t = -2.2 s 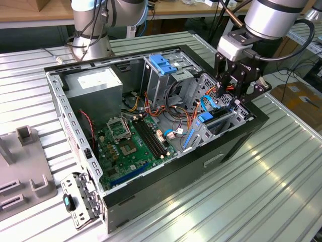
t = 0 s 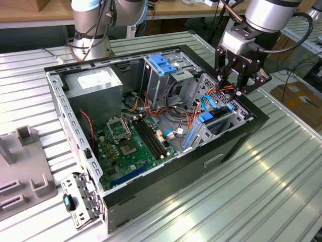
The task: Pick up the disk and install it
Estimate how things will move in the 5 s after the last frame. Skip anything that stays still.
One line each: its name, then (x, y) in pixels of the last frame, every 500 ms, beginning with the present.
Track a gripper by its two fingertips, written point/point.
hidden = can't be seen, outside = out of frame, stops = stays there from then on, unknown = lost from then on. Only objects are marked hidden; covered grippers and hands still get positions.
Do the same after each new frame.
gripper: (221, 88)/(233, 98) (223, 87)/(235, 96) (224, 87)/(236, 95) (224, 86)/(236, 94) (225, 85)/(237, 94) (227, 84)/(240, 92) (228, 84)/(241, 92) stops

